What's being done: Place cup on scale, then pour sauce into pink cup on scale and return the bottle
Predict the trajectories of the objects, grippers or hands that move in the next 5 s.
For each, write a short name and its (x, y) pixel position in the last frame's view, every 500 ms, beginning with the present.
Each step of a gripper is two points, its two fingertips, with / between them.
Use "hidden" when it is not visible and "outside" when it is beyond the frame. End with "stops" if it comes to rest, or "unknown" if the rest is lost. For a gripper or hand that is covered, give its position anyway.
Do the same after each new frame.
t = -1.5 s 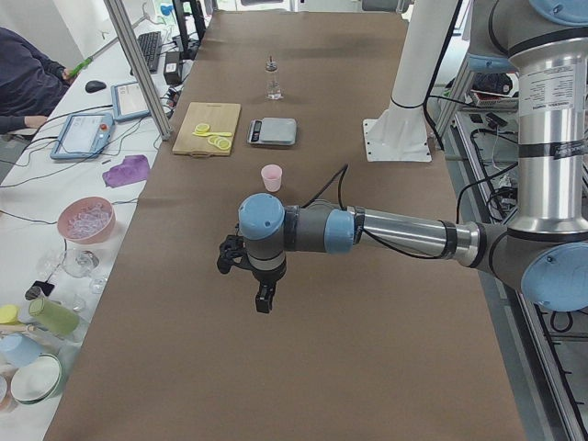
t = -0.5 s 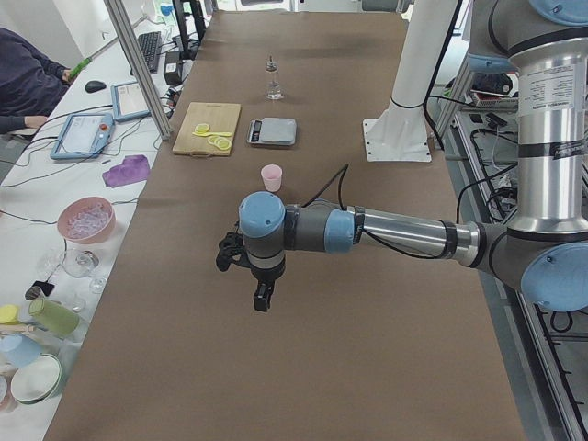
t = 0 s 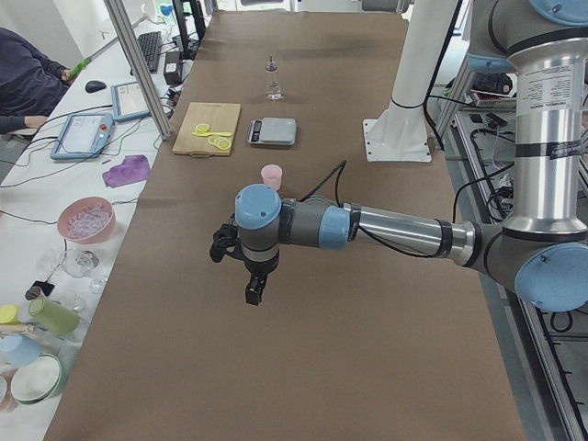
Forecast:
left gripper: (252, 304)/(256, 300) (234, 294)/(239, 289) (217, 283)/(222, 279) (208, 269)/(213, 265) (222, 246)/(227, 242) (236, 224)/(240, 219) (248, 209)/(251, 204) (258, 196)/(261, 191) (266, 188)/(269, 182) (269, 184)/(271, 178) (270, 179)/(272, 173)

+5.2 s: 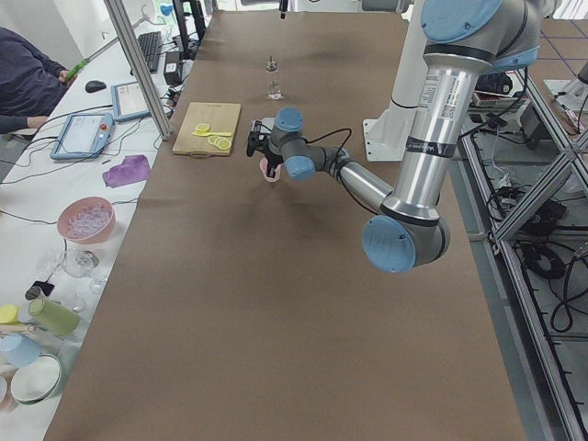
pink plastic cup: (270, 169) (265, 143) (266, 128) (271, 119) (273, 118) (273, 120) stops
left gripper: (270, 177)/(272, 171) (265, 147)/(267, 141) (266, 130)/(269, 125) (271, 121)/(274, 115) (273, 119)/(276, 114) (273, 121)/(276, 115) (273, 122)/(276, 117) (274, 123)/(276, 118) (272, 123)/(275, 118) (268, 122)/(271, 117) (252, 134)/(259, 126)
right gripper: (281, 17)/(283, 19) (280, 17)/(282, 20) (279, 18)/(282, 23) (278, 20)/(283, 27) (277, 20)/(283, 28) (277, 20)/(283, 28) (277, 20)/(283, 28) (277, 20)/(283, 28) (277, 21)/(283, 28) (276, 25)/(284, 31) (275, 30)/(285, 35)

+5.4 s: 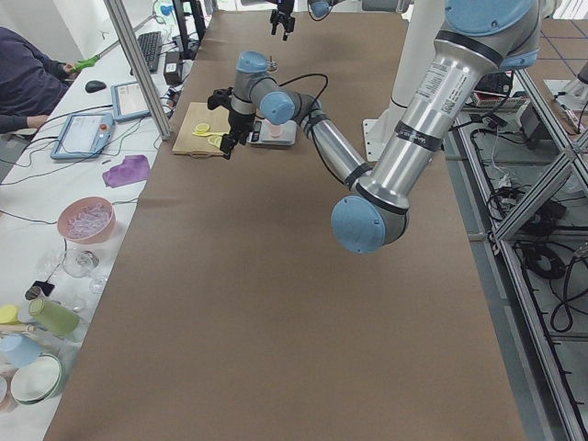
left gripper: (226, 159)/(243, 144) (210, 195)/(234, 179) (194, 231)/(225, 213) (181, 272)/(214, 254) (176, 324)/(198, 313) (178, 362)/(192, 354) (186, 370)/(199, 361) (184, 367)/(198, 359) stops
right gripper: (273, 35)/(285, 40) (270, 45)/(283, 49) (267, 54)/(282, 58) (264, 62)/(281, 65) (263, 65)/(280, 67) (262, 70)/(280, 71) (262, 76)/(281, 78) (264, 76)/(282, 79) (266, 78)/(283, 81) stops

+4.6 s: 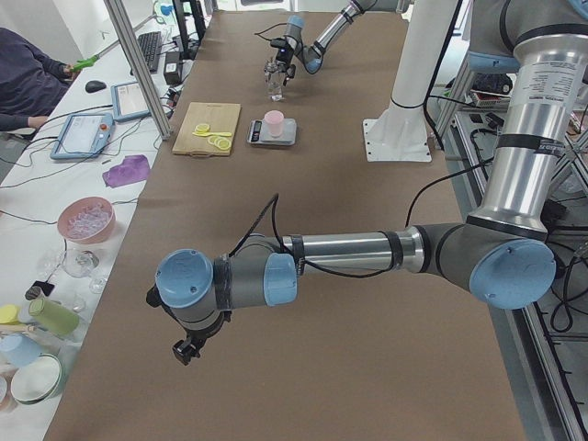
clear glass sauce bottle: (274, 81) (274, 81) (275, 81) (276, 81) (277, 80) (277, 80) (275, 77) (270, 71) (266, 68) stops
left gripper: (183, 364)/(197, 356) (183, 364)/(197, 356) (184, 365)/(198, 357) (186, 365)/(198, 357) (188, 359)/(199, 351) (191, 349)/(200, 342) (194, 343)/(201, 336) (197, 346)/(205, 339) (201, 350)/(209, 343) (207, 355)/(213, 348) (212, 360)/(218, 352)
right gripper: (267, 82)/(284, 85) (266, 82)/(283, 86) (266, 83)/(282, 86) (268, 84)/(281, 87) (269, 84)/(281, 87) (269, 83)/(282, 86) (268, 81)/(281, 84) (262, 74)/(275, 77) (259, 70)/(272, 74) (258, 72)/(270, 77) (256, 73)/(269, 80)

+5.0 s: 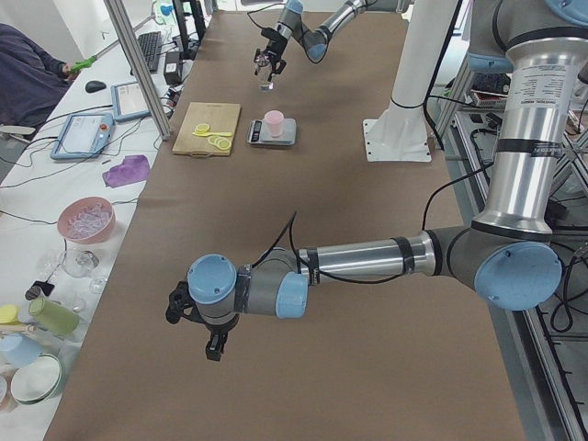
clear glass sauce bottle: (264, 71) (273, 72) (279, 73) (280, 74) (280, 74) (277, 78) (273, 83) stops
left gripper: (212, 360)/(219, 353) (215, 365)/(221, 357) (218, 369)/(224, 361) (221, 371)/(226, 363) (223, 373)/(229, 365) (225, 375)/(230, 366) (227, 376)/(232, 368) (228, 377)/(233, 369) stops
right gripper: (256, 74)/(269, 80) (266, 74)/(279, 82) (272, 74)/(285, 83) (273, 74)/(285, 84) (274, 74)/(285, 84) (271, 77)/(282, 88) (266, 82)/(277, 92) stops

